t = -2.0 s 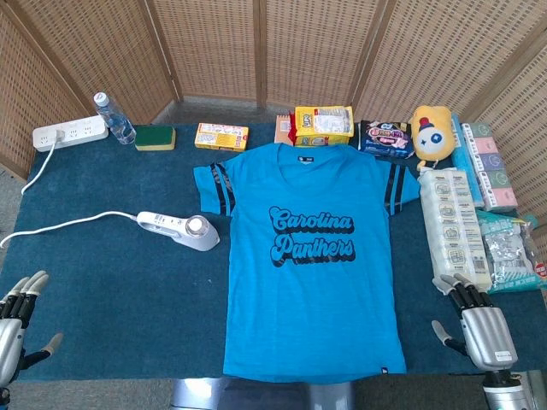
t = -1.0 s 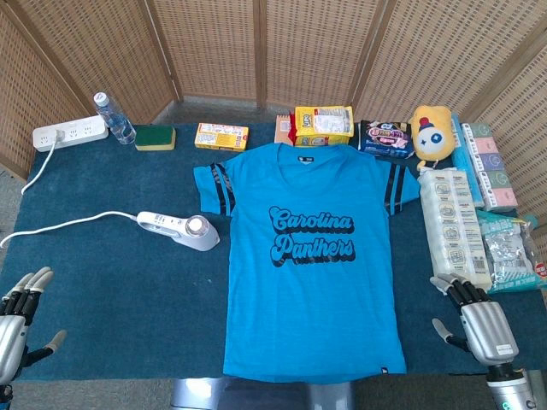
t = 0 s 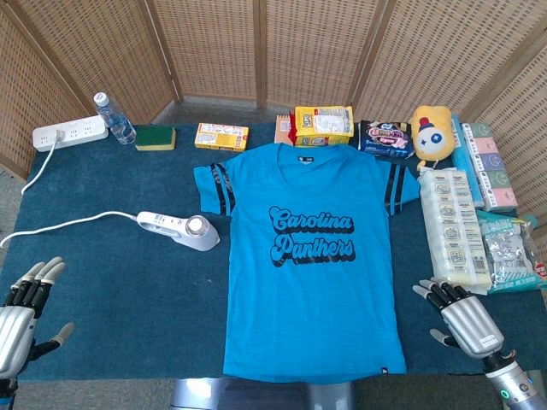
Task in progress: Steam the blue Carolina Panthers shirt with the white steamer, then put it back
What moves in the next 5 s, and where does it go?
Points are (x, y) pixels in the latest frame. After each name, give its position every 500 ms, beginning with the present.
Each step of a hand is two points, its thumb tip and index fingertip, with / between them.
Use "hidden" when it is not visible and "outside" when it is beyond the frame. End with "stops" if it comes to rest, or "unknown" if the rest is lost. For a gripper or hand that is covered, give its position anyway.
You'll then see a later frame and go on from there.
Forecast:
left robot hand: (72, 325)/(63, 264) (74, 328)/(66, 267) (71, 329)/(62, 269) (65, 329)/(55, 268) (64, 328)/(54, 268) (65, 327)/(54, 267) (70, 323)/(65, 264) (91, 304)/(97, 248) (118, 273)/(129, 220) (138, 249)/(152, 198) (152, 236)/(168, 191)
right robot hand: (432, 331)/(414, 288) (424, 335)/(402, 295) (415, 338)/(390, 300) (402, 339)/(374, 302) (391, 337)/(366, 307) (383, 330)/(369, 311) (382, 326)/(371, 311) (381, 324)/(372, 311) (379, 321)/(370, 308) (375, 316)/(366, 304) (381, 313)/(372, 301)

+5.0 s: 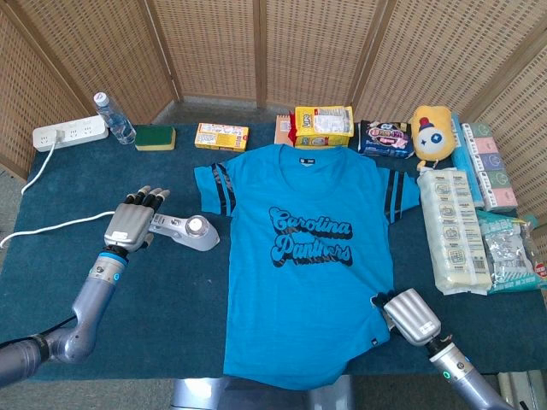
white handheld steamer: (181, 231) (181, 231) (184, 229) (187, 227) (187, 230) (206, 238) (234, 252) (265, 271) (286, 285) (274, 276) (260, 265)
left robot hand: (152, 236)/(168, 191) (162, 231)/(180, 188) (172, 229)/(188, 195) (174, 228)/(185, 208) (174, 231)/(185, 211) (186, 240)/(199, 218) (214, 251)/(228, 233) (247, 268)/(262, 251) (268, 283)/(285, 265) (256, 271)/(271, 254) (242, 262)/(256, 243)
right robot hand: (381, 313)/(372, 301) (387, 312)/(379, 299) (392, 311)/(383, 298) (394, 309)/(385, 296) (394, 309)/(385, 296) (394, 309)/(385, 296) (396, 310)/(388, 296) stops

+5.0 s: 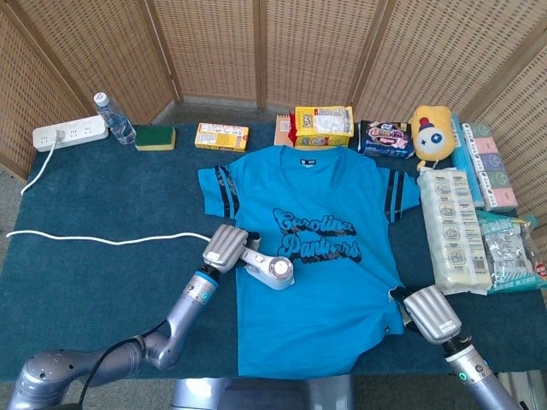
white handheld steamer: (260, 265) (290, 285) (275, 275) (255, 253) (258, 258) (275, 284) (277, 296) (273, 279) (270, 261) (273, 248) (278, 247)
left robot hand: (242, 262)/(256, 243) (271, 280)/(287, 264) (257, 269)/(272, 253) (238, 252)/(250, 233) (241, 258)/(253, 237) (257, 280)/(272, 262) (258, 291)/(275, 273) (255, 274)/(270, 256) (254, 257)/(266, 238) (258, 246)/(270, 226) (262, 246)/(275, 227)
right robot hand: (398, 309)/(390, 296) (404, 309)/(396, 296) (402, 309)/(394, 295) (402, 309)/(393, 295) (403, 309)/(395, 295) (405, 309)/(396, 295) (405, 309)/(397, 295) (406, 309)/(398, 294) (409, 308)/(400, 293) (413, 306)/(405, 292) (415, 306)/(406, 291)

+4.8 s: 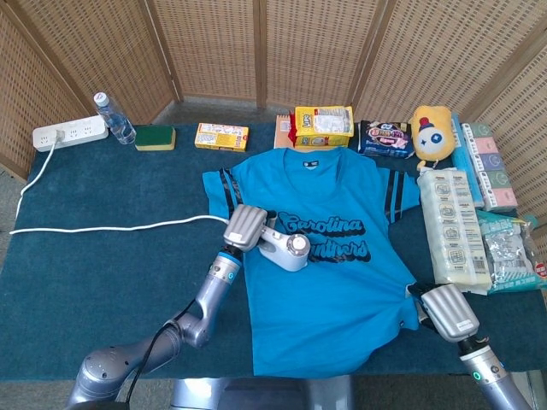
white handheld steamer: (276, 244) (282, 252) (286, 273) (289, 296) (266, 290) (219, 258) (186, 241) (177, 234) (185, 231) (191, 231) (191, 231)
left robot hand: (261, 243)/(273, 222) (265, 252)/(278, 234) (268, 270)/(283, 253) (271, 290)/(288, 273) (247, 283)/(265, 266) (198, 257)/(211, 237) (165, 243)/(175, 220) (158, 236)/(167, 214) (167, 233)/(177, 212) (174, 234)/(186, 208) (173, 236)/(185, 192)
right robot hand: (415, 306)/(407, 291) (414, 306)/(405, 291) (411, 307)/(403, 292) (409, 307)/(401, 293) (406, 307)/(397, 294) (402, 310)/(392, 293) (401, 313)/(385, 284) (404, 315)/(385, 276) (408, 315)/(389, 274) stops

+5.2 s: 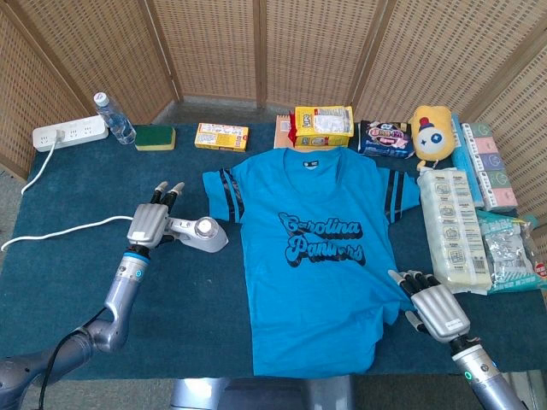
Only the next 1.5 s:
left robot hand: (173, 237)/(183, 184) (172, 237)/(181, 182) (165, 238)/(169, 184) (153, 244)/(153, 190)

